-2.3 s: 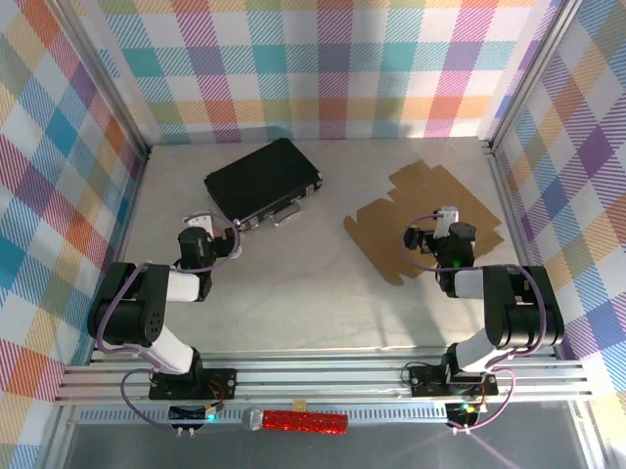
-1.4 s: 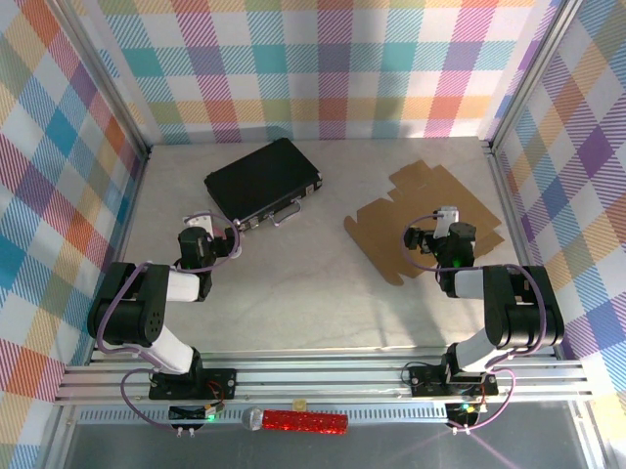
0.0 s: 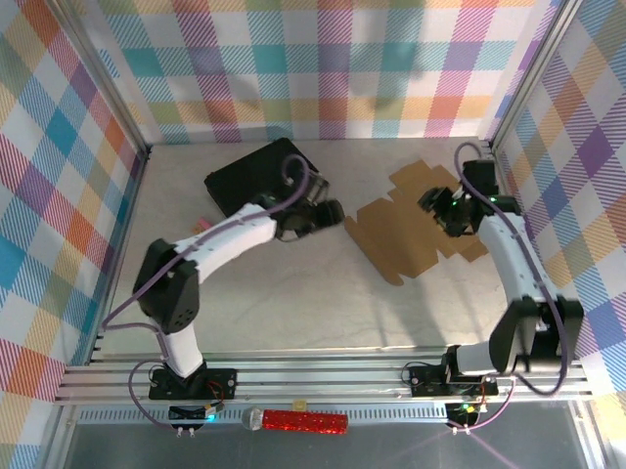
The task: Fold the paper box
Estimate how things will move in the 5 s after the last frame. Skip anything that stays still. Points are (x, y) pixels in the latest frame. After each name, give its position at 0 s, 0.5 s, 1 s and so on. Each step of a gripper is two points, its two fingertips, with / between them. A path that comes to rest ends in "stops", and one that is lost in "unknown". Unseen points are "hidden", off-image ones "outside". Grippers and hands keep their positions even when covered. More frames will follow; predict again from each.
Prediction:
brown cardboard box blank: (423, 222) (423, 222) (403, 234) (388, 241) (379, 245) (367, 248) (365, 248) (357, 239) (355, 224) (356, 219) (349, 217)
robot's left gripper: (313, 223)/(335, 215) (346, 258)/(364, 247) (345, 235)/(361, 224) (362, 228)/(376, 220) (333, 264)/(345, 258) (318, 266)/(331, 260) (318, 266)/(331, 260) (319, 265)/(332, 259) (327, 234)/(347, 222) (353, 162)/(370, 139) (334, 165)/(350, 142)
robot's right gripper: (422, 205)/(437, 220) (396, 229)/(406, 241) (355, 255)/(366, 265) (417, 199)/(429, 214) (455, 220)/(466, 238) (436, 269)/(445, 286) (428, 274)/(432, 285) (429, 257)/(429, 257) (428, 226)/(428, 226) (423, 197)/(423, 197) (416, 191)/(416, 191)

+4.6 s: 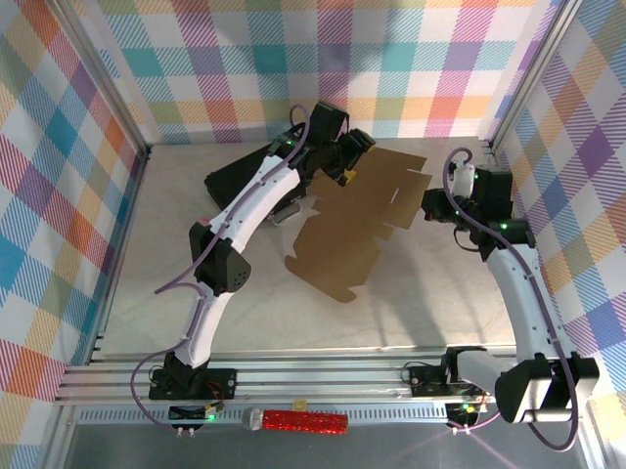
brown cardboard box blank: (356, 219) (347, 216) (337, 214) (326, 212) (331, 215) (350, 219) (353, 217) (350, 215) (347, 215) (345, 207) (345, 193)
robot's left gripper: (353, 171)/(369, 148) (322, 158)/(338, 134) (278, 151)/(281, 119) (274, 156)/(272, 124) (277, 177)/(279, 144) (266, 168)/(272, 134) (278, 164)/(286, 133) (285, 185)/(285, 147) (285, 179)/(283, 139) (292, 192)/(292, 172) (291, 181)/(291, 181)
robot's right gripper: (423, 197)/(423, 197) (414, 184)/(414, 184) (385, 159)/(385, 159) (363, 155)/(363, 155) (358, 149)/(358, 149) (352, 149)/(352, 149) (346, 151)/(346, 151) (333, 156)/(333, 156) (326, 159)/(326, 159) (324, 160)/(324, 160) (330, 162)/(331, 161)

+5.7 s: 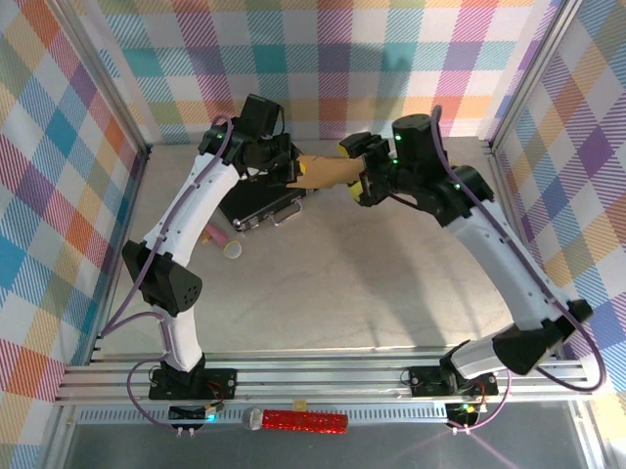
brown cardboard box blank: (344, 174) (351, 174) (363, 171) (368, 170) (371, 186) (368, 190) (361, 185) (357, 183) (357, 184) (357, 182) (351, 183)
robot's left gripper: (302, 168)/(302, 167) (305, 174)/(305, 165) (294, 195)/(291, 166) (297, 181)/(290, 149) (290, 179)/(282, 147) (293, 185)/(293, 185) (270, 177)/(270, 177) (293, 177)/(293, 177) (290, 178)/(290, 178) (292, 182)/(292, 182) (276, 192)/(277, 153)
robot's right gripper: (342, 149)/(350, 181) (355, 161)/(355, 162) (376, 160)/(376, 161) (382, 163)/(382, 164) (384, 169)/(384, 170) (390, 174)/(388, 182) (357, 154)/(357, 192) (335, 160)/(342, 189) (349, 179)/(353, 199) (358, 174)/(359, 187) (365, 187)/(365, 188)

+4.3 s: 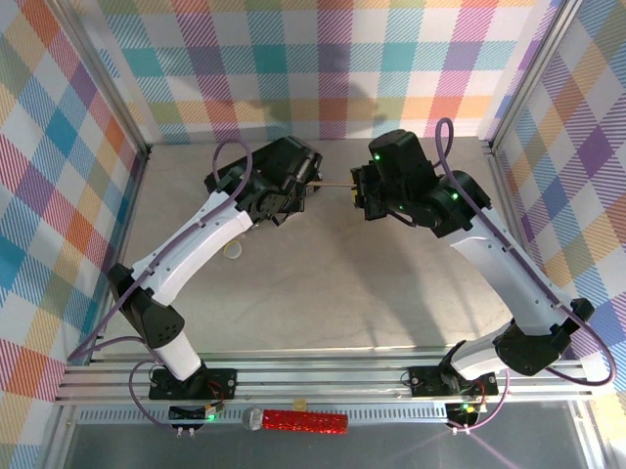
brown cardboard box blank: (357, 186) (357, 177) (342, 192) (346, 195) (349, 198) (350, 201) (352, 192) (349, 184) (340, 180) (338, 219) (333, 241)
robot's left gripper: (293, 182)/(293, 182) (290, 185)/(290, 178) (183, 179)/(182, 139) (190, 205)/(202, 179) (243, 181)/(263, 182) (262, 170)/(285, 196) (284, 172)/(290, 178) (290, 168)/(290, 168) (292, 184)/(292, 184) (273, 216)/(273, 216) (267, 221)/(267, 221)
robot's right gripper: (355, 177)/(355, 187) (358, 180)/(358, 181) (379, 198)/(379, 199) (384, 216)/(384, 217) (390, 194)/(390, 194) (390, 195)/(390, 196) (391, 190)/(391, 191) (410, 130)/(411, 159) (433, 95)/(468, 85) (378, 140)/(390, 114) (366, 137)/(380, 153)

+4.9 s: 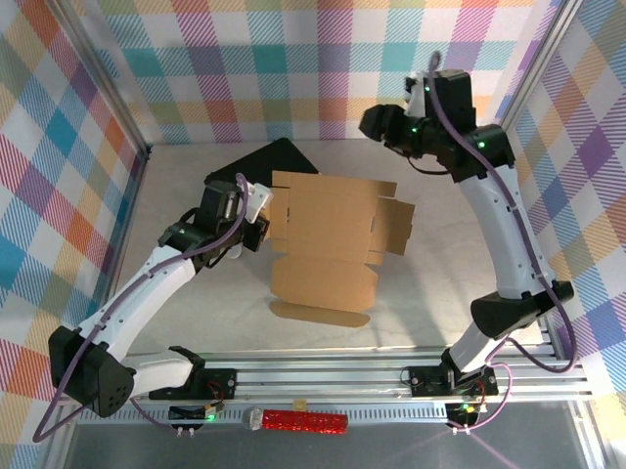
brown cardboard box blank: (333, 243) (334, 232) (335, 226) (336, 225) (335, 230) (335, 240) (340, 257) (346, 259) (348, 250) stops
robot's left gripper: (265, 222)/(265, 222) (269, 212)/(269, 212) (271, 213)/(271, 213) (272, 213)/(272, 213) (272, 216)/(272, 216) (261, 217)/(282, 222) (254, 226)/(269, 215) (279, 210)/(286, 193) (293, 220)/(301, 202) (300, 212)/(307, 194) (305, 210)/(310, 191)
robot's right gripper: (362, 125)/(378, 133) (341, 164)/(347, 196) (340, 167)/(342, 189) (341, 153)/(342, 175) (338, 165)/(339, 170) (344, 192)/(344, 192) (341, 200)/(341, 200) (340, 208)/(340, 208) (341, 196)/(341, 196) (346, 191)/(346, 191) (347, 191)/(347, 191)

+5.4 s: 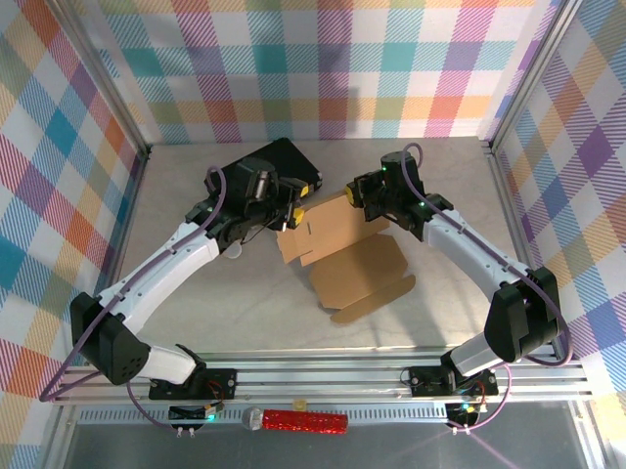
brown cardboard box blank: (346, 248) (345, 249) (344, 251) (342, 252) (350, 243) (355, 230) (354, 225) (355, 217) stops
robot's left gripper: (302, 210)/(306, 192) (308, 213)/(312, 195) (316, 205)/(317, 197) (315, 200)/(315, 199) (259, 206)/(266, 201) (294, 253)/(306, 255) (302, 227)/(317, 231) (303, 215)/(317, 219) (303, 207)/(313, 211) (311, 212)/(317, 215) (286, 203)/(303, 213)
robot's right gripper: (347, 190)/(347, 190) (348, 188)/(348, 188) (349, 186)/(349, 186) (350, 192)/(350, 192) (362, 175)/(362, 175) (367, 168)/(367, 168) (373, 164)/(373, 164) stops

